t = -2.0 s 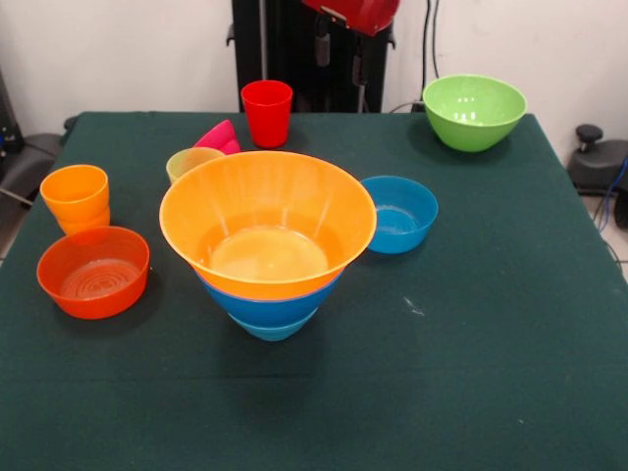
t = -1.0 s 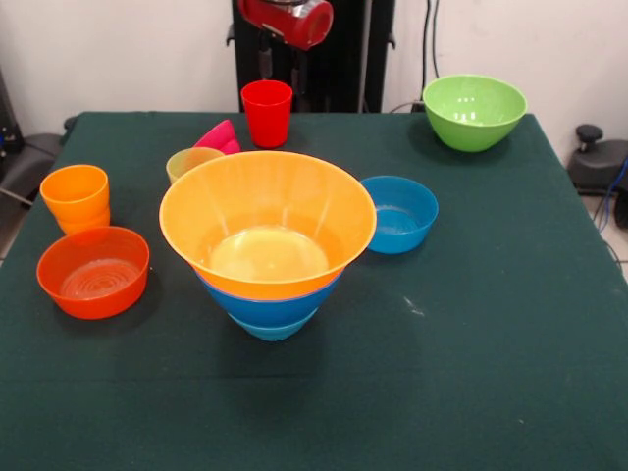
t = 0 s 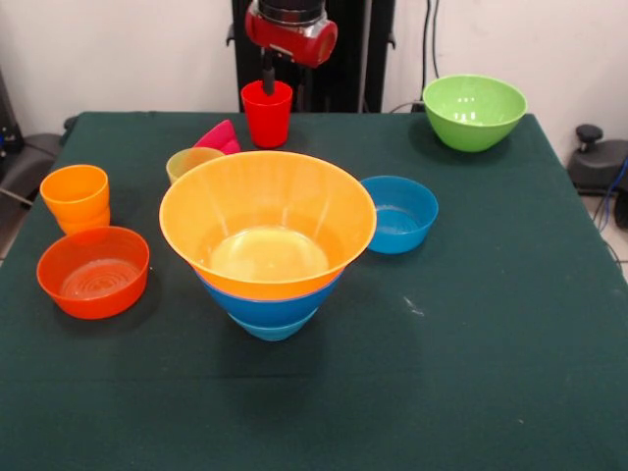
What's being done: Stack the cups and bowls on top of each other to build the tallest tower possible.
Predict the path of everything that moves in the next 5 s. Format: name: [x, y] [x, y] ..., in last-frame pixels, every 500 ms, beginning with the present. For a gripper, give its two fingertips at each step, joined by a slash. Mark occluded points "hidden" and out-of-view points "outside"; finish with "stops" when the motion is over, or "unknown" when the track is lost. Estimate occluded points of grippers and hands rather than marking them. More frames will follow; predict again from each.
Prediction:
gripper: [301, 108]/[276, 96] [326, 123]/[300, 113] [330, 131]/[304, 122] [316, 115]/[292, 105] [295, 89]/[271, 79] [298, 75]/[275, 64] [314, 82]/[290, 73] [320, 89]/[297, 81] [312, 85]/[290, 77] [298, 91]/[275, 82] [282, 108]/[259, 99]

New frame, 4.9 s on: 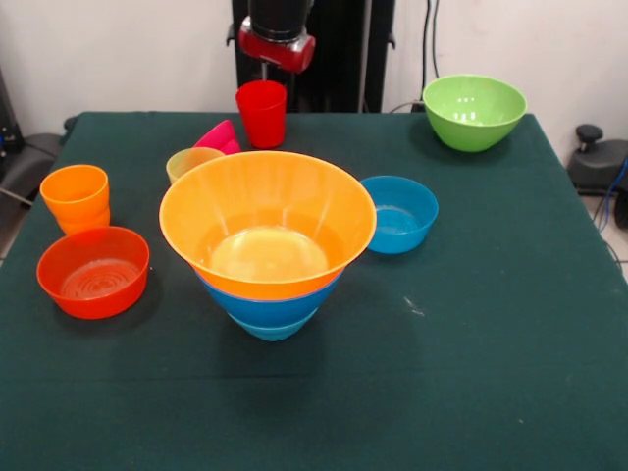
red cup: [262, 114] [254, 120] [255, 125] [255, 141] [266, 156] [276, 154] [283, 153] stops
pink cup: [213, 150] [213, 150] [211, 151] [201, 152] stops
gripper: [287, 101]/[264, 92] [278, 119]/[255, 109] [279, 126]/[256, 117] [272, 119]/[248, 110] [281, 102]/[256, 93] [285, 85]/[260, 75] [287, 83]/[261, 74] [282, 90]/[257, 80] [253, 105]/[228, 95] [236, 108]/[211, 98] [230, 118]/[205, 108]

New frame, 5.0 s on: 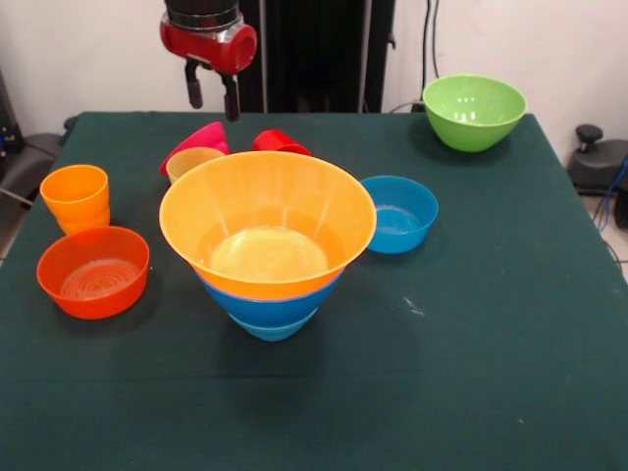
gripper: [230, 118]/[205, 108] [223, 133]/[197, 123] [190, 160]/[162, 152] [176, 166]/[147, 160] [174, 155]/[145, 148] [146, 141]/[114, 134] [113, 161]/[79, 155] [128, 192]/[95, 187] [147, 208]/[115, 204] [140, 211]/[107, 206] [127, 183]/[93, 178]

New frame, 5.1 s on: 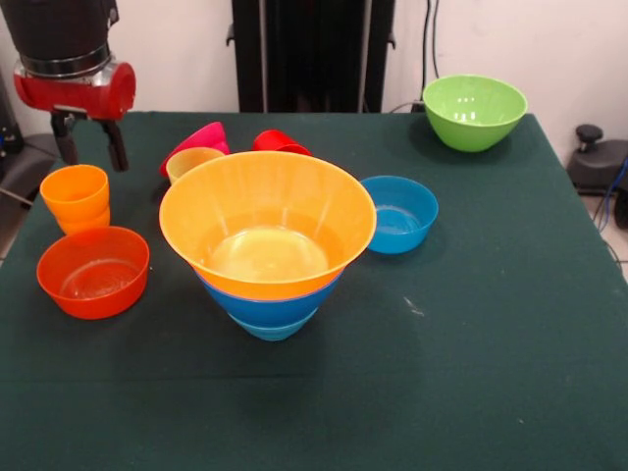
orange cup: [78, 201] [78, 201] [78, 201] [78, 201] [78, 201] [89, 202] [108, 205] [120, 211] [97, 207] [81, 204] [72, 203]
gripper: [118, 170]/[83, 164] [109, 164]/[74, 158] [107, 165]/[74, 159] [117, 173]/[86, 168] [130, 182]/[100, 178] [147, 209]/[116, 206] [165, 230]/[135, 228] [151, 225]/[121, 223] [108, 196]/[78, 192] [84, 185]/[54, 180] [88, 190]/[60, 186]

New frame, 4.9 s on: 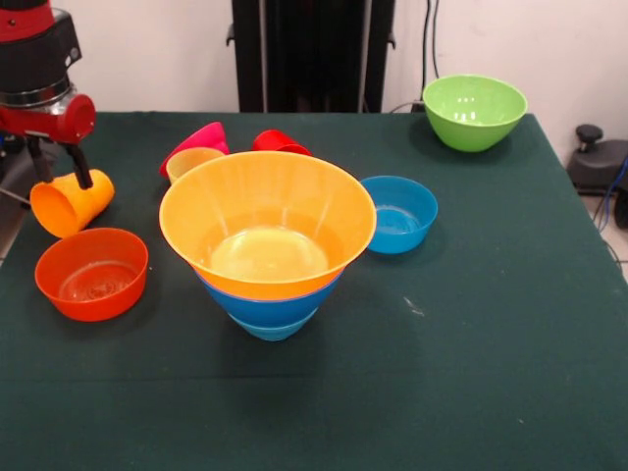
orange cup: [72, 203] [72, 202] [98, 197] [97, 180] [100, 165] [103, 155] [106, 149] stops
gripper: [87, 188]/[59, 183] [94, 195]/[65, 193] [118, 206]/[87, 208] [147, 201]/[117, 205] [161, 185]/[131, 190] [137, 151]/[105, 155] [112, 109]/[77, 110] [122, 97]/[88, 98] [128, 99]/[95, 99] [127, 103]/[96, 103] [133, 109]/[104, 109]

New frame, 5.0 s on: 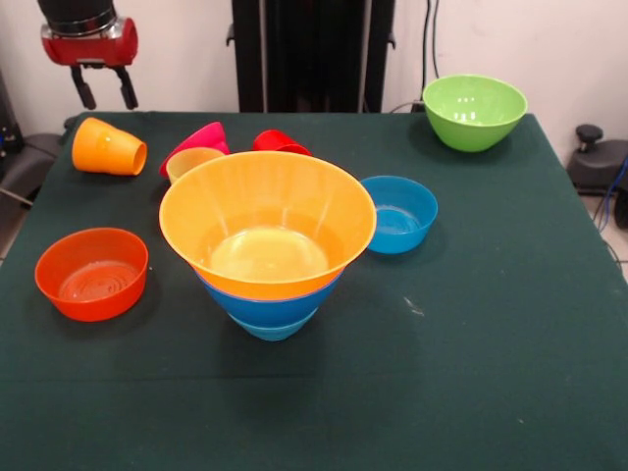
gripper: [133, 109]/[103, 109] [141, 111]/[111, 111] [140, 111]/[111, 110] [135, 112]/[105, 111] [121, 125]/[92, 124] [123, 137]/[94, 136] [124, 138]/[96, 138] [119, 136]/[91, 135] [90, 123]/[61, 120] [76, 103]/[47, 98] [93, 101]/[67, 97]

